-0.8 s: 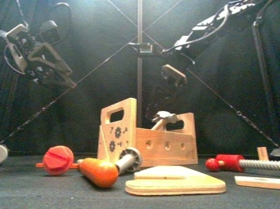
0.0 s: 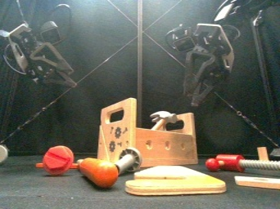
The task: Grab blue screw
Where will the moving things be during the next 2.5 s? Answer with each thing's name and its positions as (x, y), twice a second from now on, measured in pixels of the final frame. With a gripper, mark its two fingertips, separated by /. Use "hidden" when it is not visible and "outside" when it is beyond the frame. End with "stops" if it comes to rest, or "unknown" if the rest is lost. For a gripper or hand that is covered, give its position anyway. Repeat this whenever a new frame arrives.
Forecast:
right gripper: (187, 95)/(195, 105) (220, 98)/(231, 106) (253, 101)/(267, 107) outside outside outside

